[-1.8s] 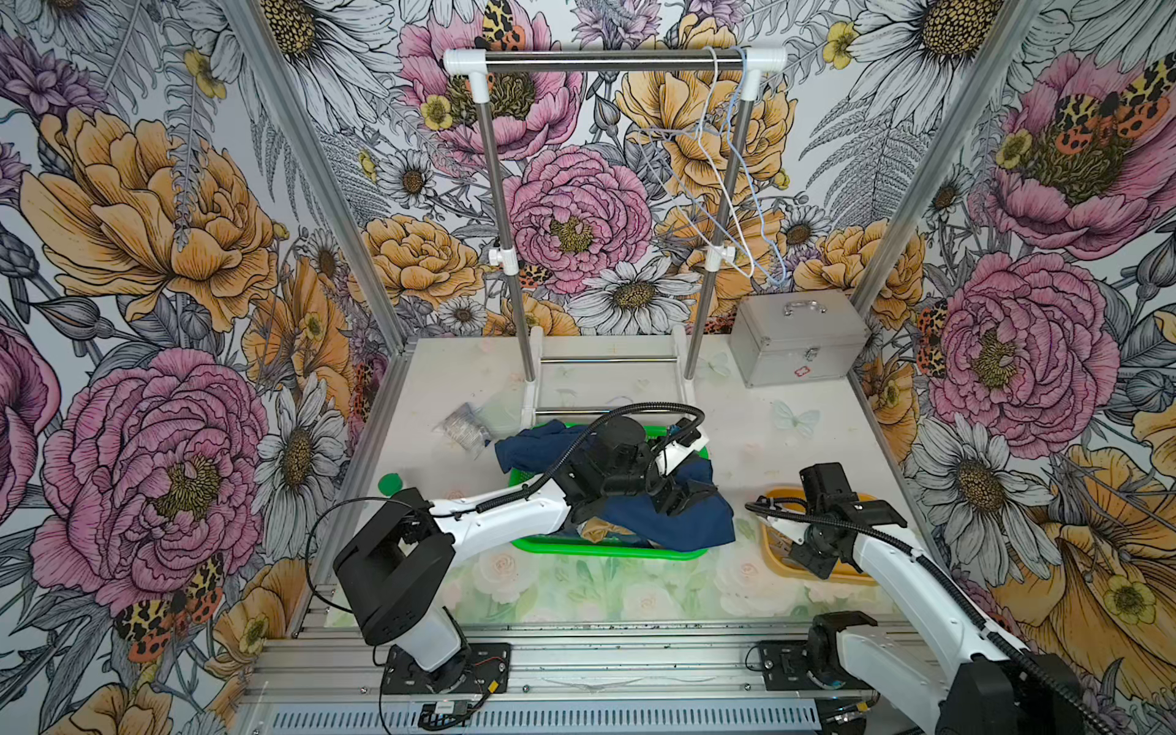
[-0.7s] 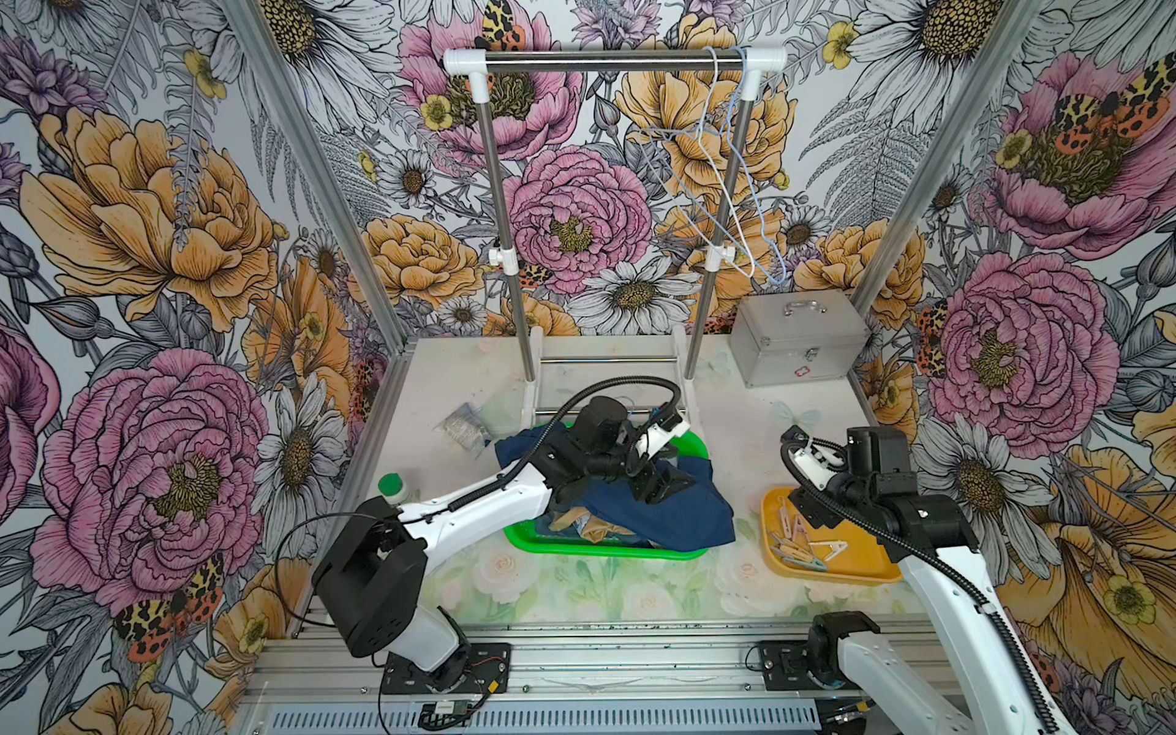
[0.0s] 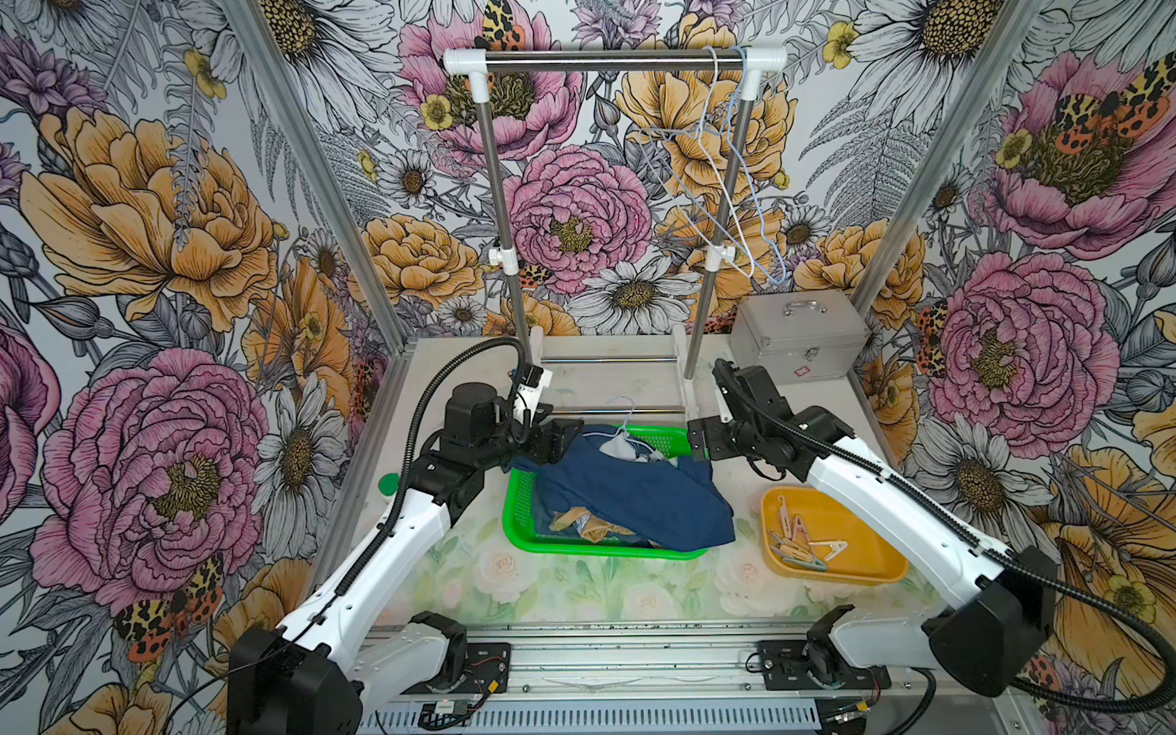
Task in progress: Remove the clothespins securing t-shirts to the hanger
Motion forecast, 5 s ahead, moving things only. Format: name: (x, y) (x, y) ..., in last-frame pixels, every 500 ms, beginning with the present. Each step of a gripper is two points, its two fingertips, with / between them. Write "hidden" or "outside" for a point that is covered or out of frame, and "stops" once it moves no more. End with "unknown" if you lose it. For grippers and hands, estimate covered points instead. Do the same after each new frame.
navy blue t-shirt: (625, 489) (625, 489) (625, 489) (625, 489) (625, 489) (625, 485) (629, 478) (634, 474) (634, 474) (629, 465) (625, 454)
light blue wire hanger: (619, 452) (619, 452) (619, 452) (617, 452) (614, 452) (611, 442) (624, 421) (637, 419) (639, 419) (653, 416) (672, 396)
robot's left gripper: (553, 409)/(582, 425) (561, 421)/(590, 436) (553, 424)/(583, 436) (536, 421)/(567, 431) (527, 417)/(557, 426) (517, 413)/(549, 426) (522, 390)/(553, 415) (515, 398)/(541, 426) (528, 421)/(534, 429) (495, 398)/(496, 398) (479, 388)/(480, 388)
robot's right gripper: (690, 435)/(739, 427) (618, 408)/(659, 408) (602, 407)/(635, 415) (594, 418)/(616, 421) (591, 421)/(600, 420) (593, 413)/(594, 412) (628, 396)/(629, 395) (646, 395)/(646, 394) (648, 395)/(648, 393) (667, 395)/(668, 393) (704, 386)/(705, 384)

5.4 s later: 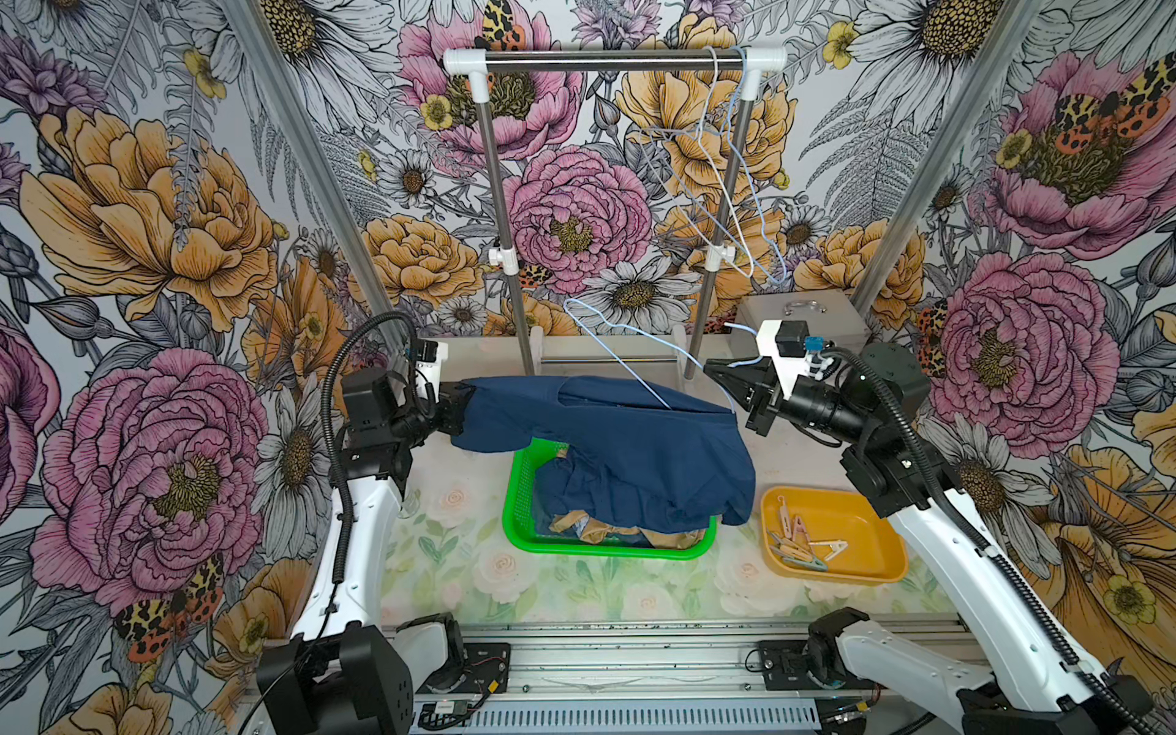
navy blue t-shirt: (621, 452) (610, 459) (601, 463) (597, 463) (598, 471) stops
light blue wire hanger: (671, 371) (628, 310) (618, 279) (657, 302) (675, 316) (680, 331) (682, 343) (684, 350) (685, 357) (682, 393) (679, 426)
robot's left gripper: (475, 385)/(476, 385) (503, 355)/(503, 355) (468, 360)/(469, 361) (536, 346)/(537, 346) (581, 433)/(583, 434) (574, 472)/(597, 481) (578, 463)/(610, 480) (543, 460)/(579, 482) (534, 425)/(574, 453) (593, 400)/(611, 448) (655, 376)/(658, 403)
robot's right gripper: (704, 367)/(705, 365) (620, 294)/(622, 292) (647, 272)/(648, 270) (693, 301)/(695, 300) (707, 304)/(709, 303) (705, 325)/(707, 324) (709, 328)/(711, 327) (714, 329)/(716, 328) (710, 342)/(712, 341) (707, 361)/(709, 360) (682, 386)/(684, 385)

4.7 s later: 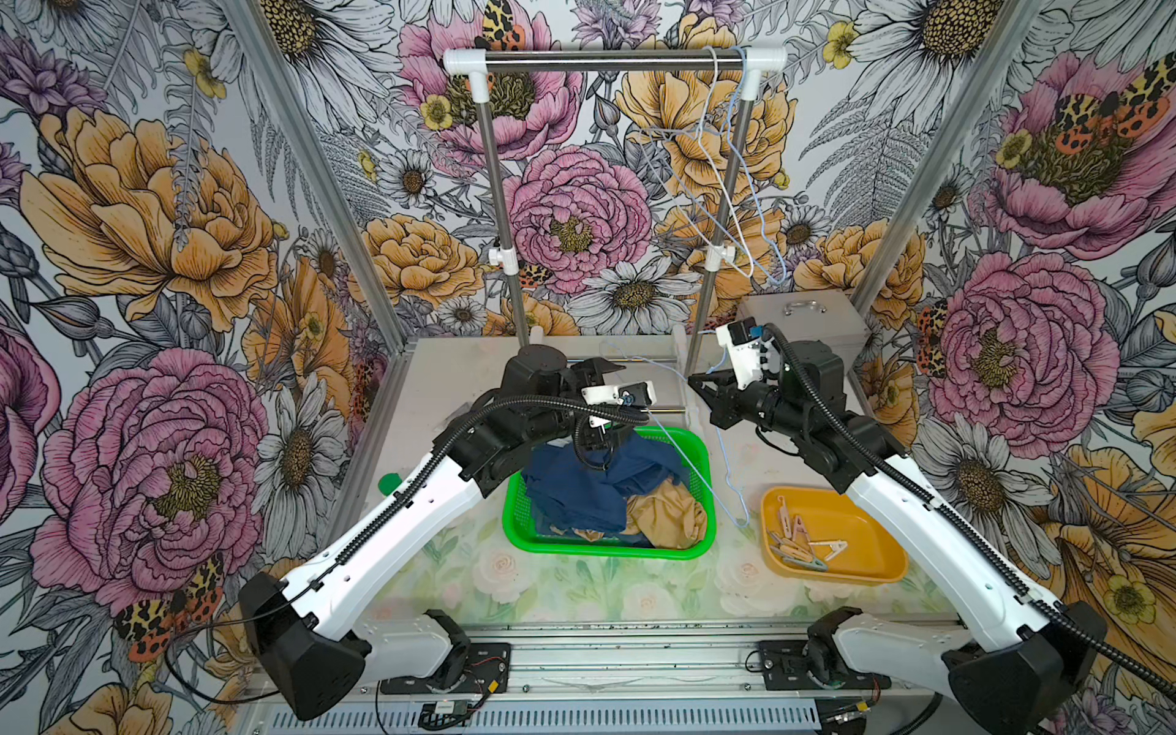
light blue wire hanger: (680, 415) (678, 431) (676, 434) (679, 435) (678, 428) (665, 413) (667, 411) (672, 404) (672, 363) (659, 276) (651, 187)
robot's left gripper: (624, 369)/(636, 418) (656, 378)/(658, 403) (657, 378)/(658, 398) (659, 389)/(659, 393) (649, 386)/(649, 388) (638, 379)/(638, 382) (637, 380)/(637, 382) (636, 366)/(639, 392) (612, 322)/(631, 363) (565, 268)/(596, 293) (569, 236)/(600, 259)
robot's right gripper: (690, 380)/(691, 379) (679, 392)/(681, 391) (674, 397)/(676, 396) (671, 399)/(673, 398) (672, 406)/(692, 395) (709, 435)/(728, 422) (720, 453)/(729, 446) (726, 453)/(727, 452) (729, 417)/(731, 416) (697, 329)/(699, 328) (693, 258)/(695, 257)

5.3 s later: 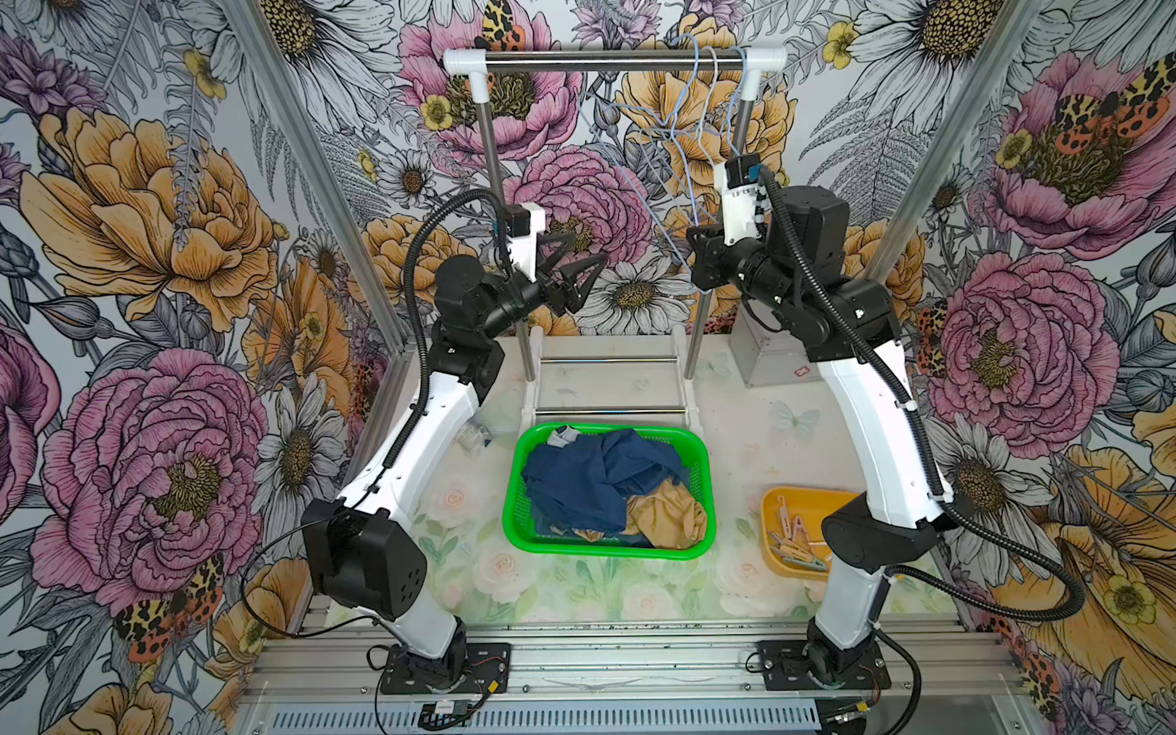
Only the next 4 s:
robot's left gripper: (574, 235)/(604, 256) (576, 234)/(605, 255) (577, 236)/(606, 256) (578, 236)/(607, 256) (579, 241)/(607, 261) (582, 265)/(609, 284) (564, 346)/(592, 365) (471, 408)/(514, 414) (443, 430)/(489, 428)
robot's right gripper: (692, 231)/(694, 231) (688, 231)/(690, 230) (687, 227)/(689, 227) (672, 235)/(693, 231) (675, 260)/(713, 250) (693, 286)/(733, 274) (720, 366)/(768, 352) (757, 434)/(808, 436) (774, 439)/(823, 447)

